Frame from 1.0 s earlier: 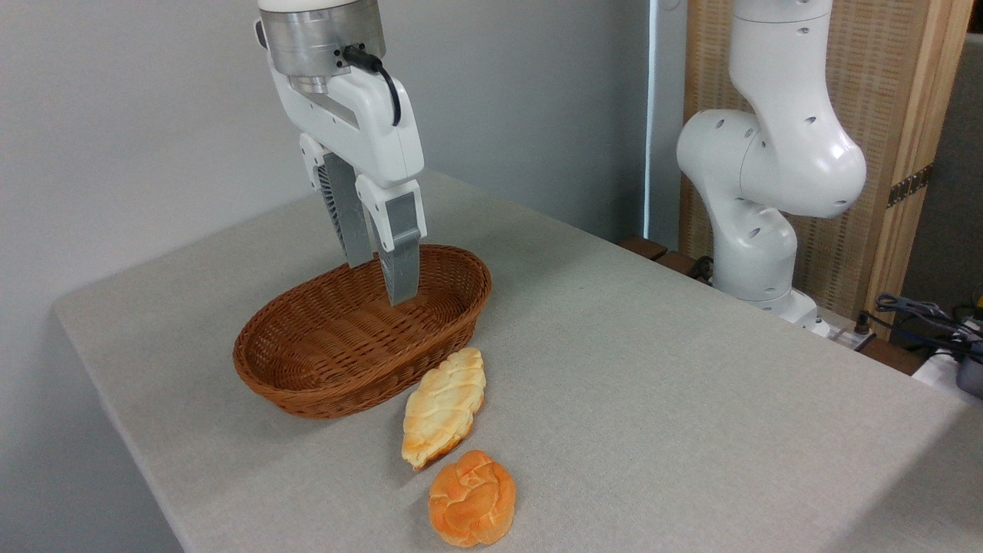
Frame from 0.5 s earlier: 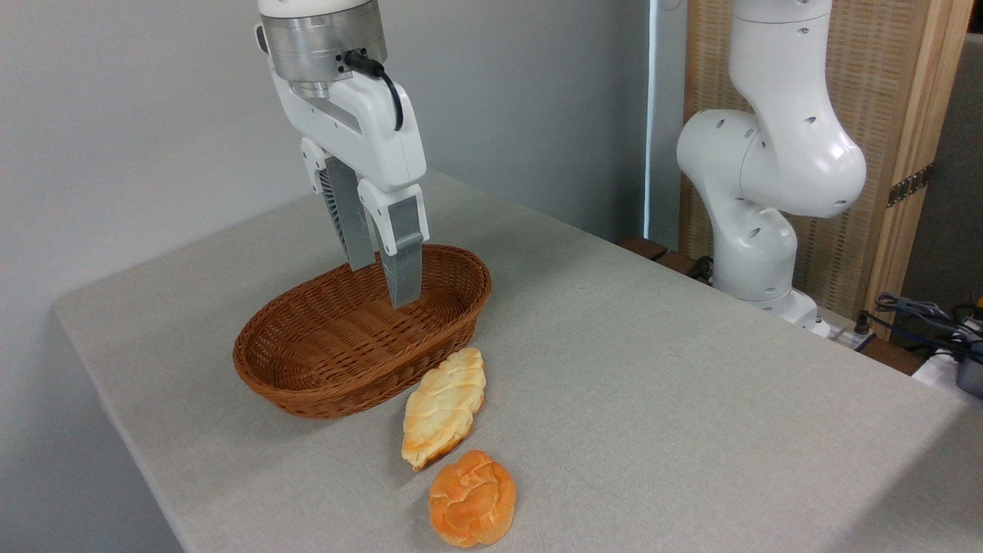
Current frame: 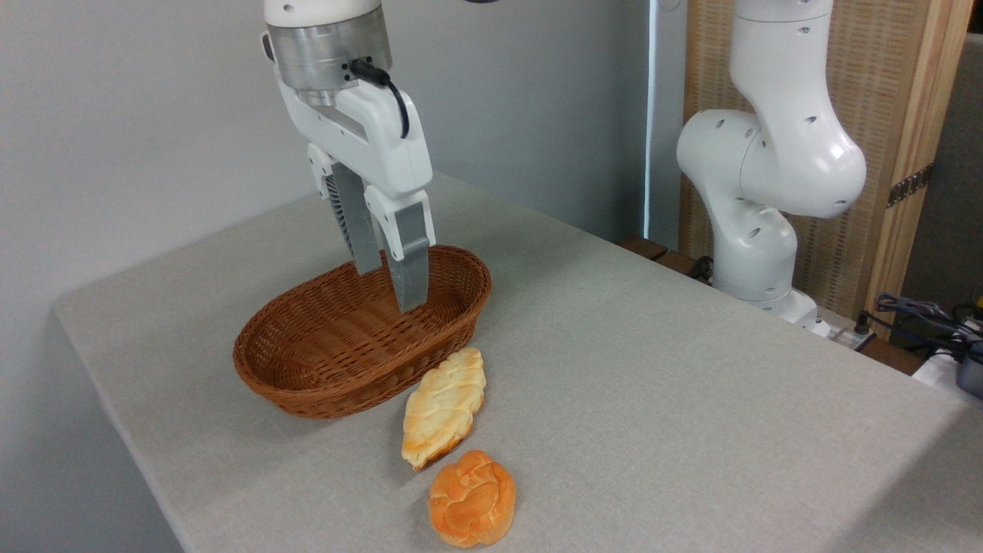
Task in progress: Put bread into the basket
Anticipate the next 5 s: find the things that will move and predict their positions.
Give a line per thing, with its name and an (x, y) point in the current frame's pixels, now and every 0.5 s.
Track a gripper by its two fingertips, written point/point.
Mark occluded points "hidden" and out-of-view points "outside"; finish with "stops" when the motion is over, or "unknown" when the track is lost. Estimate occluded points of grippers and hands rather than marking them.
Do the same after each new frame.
long pale bread loaf: (444, 407) (444, 407) (444, 407) (444, 407) (443, 408) (442, 409) (441, 410) (423, 377) (394, 318) (356, 300) (327, 325)
robot gripper: (367, 272)/(412, 309) (418, 303)/(459, 339) (405, 330)/(467, 364) (390, 389)/(468, 409) (390, 409)/(468, 426) (394, 415)/(468, 434) (405, 415)/(462, 434) (394, 378)/(437, 397) (366, 316)/(399, 338) (329, 297)/(359, 321) (300, 299)/(335, 328)

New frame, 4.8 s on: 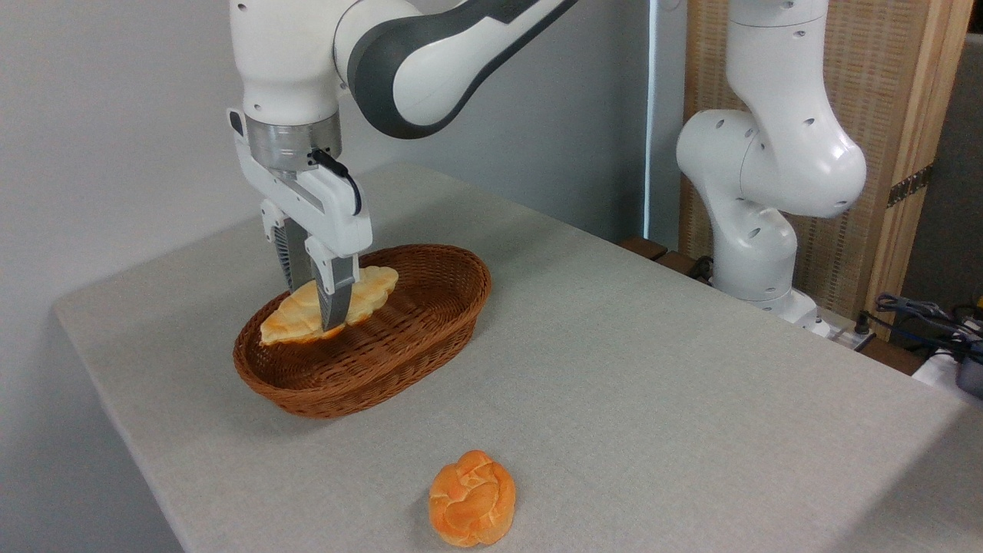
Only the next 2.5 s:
long pale bread loaf: (329, 306) (324, 355) stops
robot gripper: (304, 303)/(333, 327) (295, 293)/(338, 329) (326, 272)/(378, 307) (333, 263)/(384, 298) (341, 254)/(390, 288) (346, 249)/(393, 283)

